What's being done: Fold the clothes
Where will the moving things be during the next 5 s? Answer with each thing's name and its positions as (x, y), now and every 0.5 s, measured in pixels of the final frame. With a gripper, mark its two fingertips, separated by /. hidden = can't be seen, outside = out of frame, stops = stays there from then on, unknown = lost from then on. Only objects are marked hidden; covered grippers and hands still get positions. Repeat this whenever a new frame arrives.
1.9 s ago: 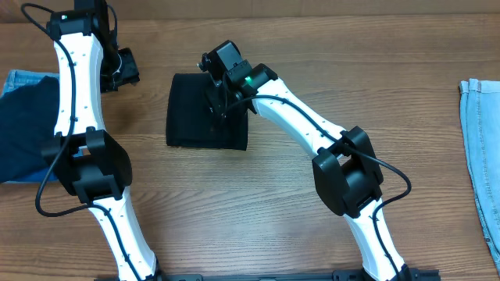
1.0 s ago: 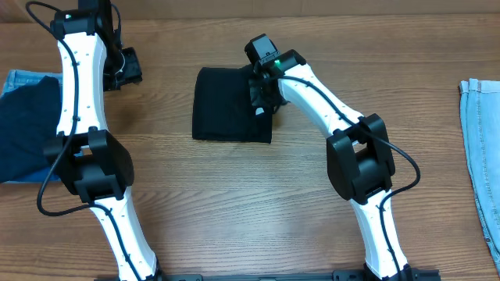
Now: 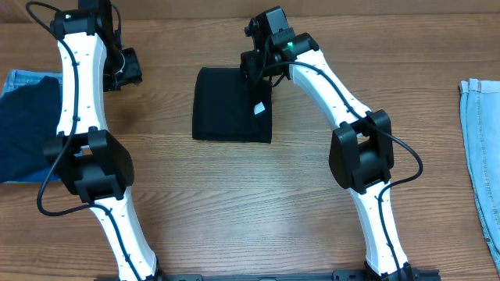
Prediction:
folded black garment with white tag: (232, 105) (238, 104) (245, 106) (248, 109) (248, 109) (248, 109) (248, 109) (248, 109) (257, 110) stops
robot's left gripper: (121, 88)/(137, 83) (121, 88)/(137, 83) (122, 88)/(139, 83) (203, 67)/(217, 70) (233, 92)/(243, 95) (233, 94)/(242, 97) (232, 94)/(242, 98) (232, 95)/(242, 98) stops
robot's right gripper: (244, 70)/(260, 67) (269, 81)/(269, 81) (283, 97)/(295, 100) (294, 94)/(307, 95) (258, 99)/(262, 99) (265, 145)/(267, 145) (247, 126)/(258, 127) (240, 128)/(247, 129) (275, 139)/(284, 142) (268, 131)/(277, 133) (263, 141)/(274, 142)

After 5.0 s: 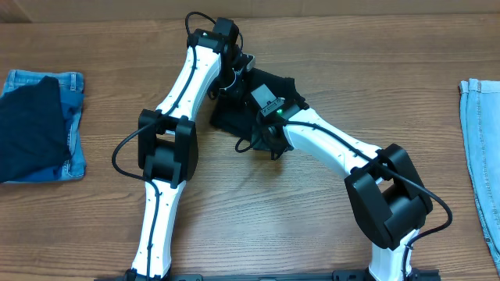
folded black garment with white tag: (257, 110) (257, 110) (257, 110) (257, 110) (257, 110) (259, 108) (265, 101) (265, 101) (267, 102) (276, 102) (283, 102)
robot's right gripper: (263, 141)/(274, 142) (289, 144)/(289, 144) (280, 118)/(289, 119) (272, 136)/(286, 136) (265, 140)/(278, 140) (292, 142)/(293, 142) (303, 121)/(308, 121) (277, 104)/(285, 103) (283, 103)/(293, 102) (304, 108)/(304, 108) (324, 116)/(336, 119)

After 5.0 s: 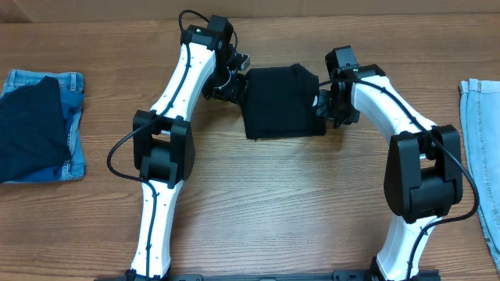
folded black garment with white tag: (283, 102) (283, 102) (243, 130) (231, 135) (220, 141) (209, 143) (201, 131) (193, 118) (197, 122) (201, 126) (203, 128)
robot's left gripper: (225, 98)/(243, 103) (193, 87)/(210, 84) (195, 85)/(212, 82) (195, 85)/(212, 83) (173, 104)/(191, 98) (198, 168)/(217, 164) (179, 135)/(199, 128) (125, 114)/(149, 100) (125, 124)/(151, 109) (139, 132)/(169, 116) (169, 142)/(194, 127)
robot's right gripper: (324, 116)/(336, 119) (301, 79)/(320, 80) (263, 134)/(280, 134) (247, 137)/(264, 137) (287, 94)/(311, 90) (331, 85)/(358, 87) (317, 80)/(337, 81) (242, 95)/(243, 95) (234, 141)/(234, 140) (264, 107)/(273, 105) (242, 105)/(251, 100)

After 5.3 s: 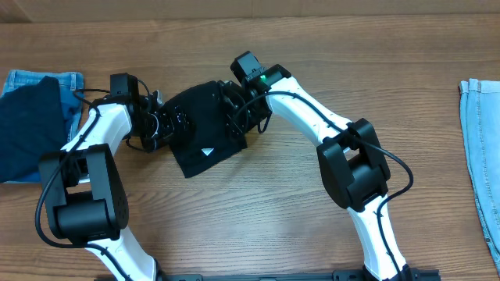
folded black garment with white tag: (203, 128) (205, 126) (178, 120) (98, 112) (60, 108) (42, 114) (33, 119) stops
robot's left gripper: (171, 142)/(196, 127) (177, 133)/(202, 121) (177, 135)/(178, 135) (80, 109)/(81, 108) (23, 101)/(24, 101) outside outside outside (27, 154)/(37, 147) (61, 65)/(98, 56) (100, 62)/(144, 65)
robot's right gripper: (229, 133)/(238, 126) (228, 134)/(237, 128) (241, 132)/(247, 129) (296, 76)/(303, 74) (339, 59)/(347, 58) (339, 59)/(347, 58) (339, 59)/(347, 58) (339, 59)/(347, 59) (338, 59)/(347, 58) (322, 54)/(357, 52) (365, 36)/(406, 42)

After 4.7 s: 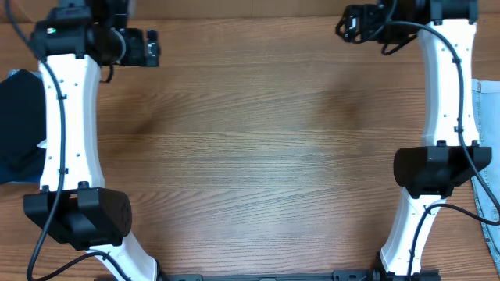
robot's left gripper: (113, 50)/(157, 51) (74, 66)/(126, 70) (85, 141)/(139, 140) (84, 142)/(138, 140) (86, 141)/(139, 139) (86, 141)/(138, 139) (85, 141)/(138, 139) (88, 140)/(139, 138) (98, 150)/(146, 147) (97, 146)/(149, 144) (118, 167)/(163, 164)
robot's right gripper: (339, 31)/(375, 33) (388, 25)/(437, 30) (387, 79)/(438, 82) (363, 154)/(405, 158) (375, 156)/(422, 159) (377, 187)/(429, 184) (367, 151)/(414, 148) (358, 157)/(402, 155) stops

